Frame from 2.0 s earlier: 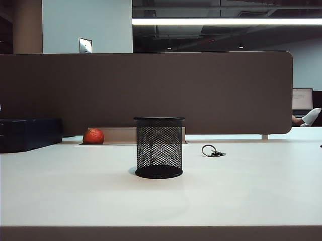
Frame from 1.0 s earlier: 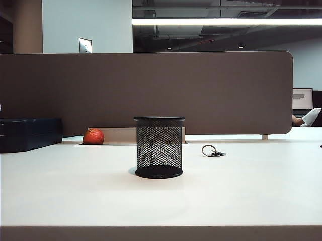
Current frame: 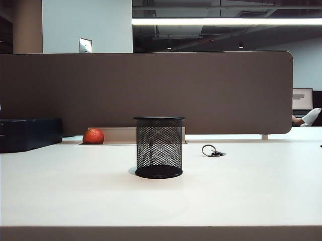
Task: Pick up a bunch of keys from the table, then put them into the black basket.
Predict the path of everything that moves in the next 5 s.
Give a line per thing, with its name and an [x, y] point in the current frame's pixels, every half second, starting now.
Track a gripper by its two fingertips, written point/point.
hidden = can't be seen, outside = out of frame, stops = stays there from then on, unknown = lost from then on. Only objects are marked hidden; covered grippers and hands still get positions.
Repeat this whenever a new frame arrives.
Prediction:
bunch of keys: [214, 152] [214, 152] [214, 152] [214, 152] [214, 152] [214, 152] [214, 152] [214, 152] [214, 152] [219, 152] [224, 151]
robot's right gripper: outside outside outside [247, 11]/[269, 32] [232, 75]/[253, 85] [209, 116]/[229, 120] [212, 133]/[230, 134] [204, 140]/[221, 138] [206, 149]/[223, 146] [208, 153]/[215, 151] [214, 150]/[215, 150]

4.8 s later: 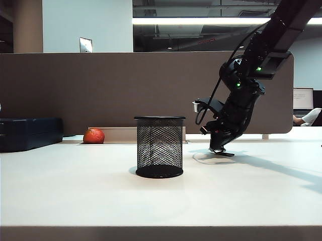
bunch of keys: [222, 152] [227, 149] [228, 120] [226, 92] [222, 60] [220, 42] [216, 30] [223, 22] [216, 28] [203, 41] [181, 64]
robot's right gripper: [213, 150]/[214, 150] [218, 145]/[219, 145] [219, 111]/[221, 111] [217, 88]/[219, 88] [215, 51]/[217, 51] [211, 31]/[213, 32] [204, 20]/[206, 21] [214, 12]/[216, 14] [205, 4]/[207, 6] [197, 32]/[198, 34] [169, 53]/[170, 55]

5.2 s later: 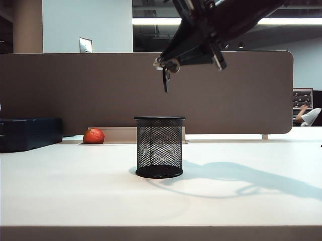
bunch of keys: [169, 73] [165, 101] [166, 111] [165, 120] [156, 164] [155, 168] stops
robot's right gripper: [160, 62]/[162, 64] [155, 92]/[157, 93] [156, 102]/[158, 104] [154, 103]/[161, 110] [154, 104]/[161, 110] [157, 105]/[157, 106] [177, 74]/[178, 74] [228, 42]/[229, 42] [284, 38]/[285, 38] outside outside

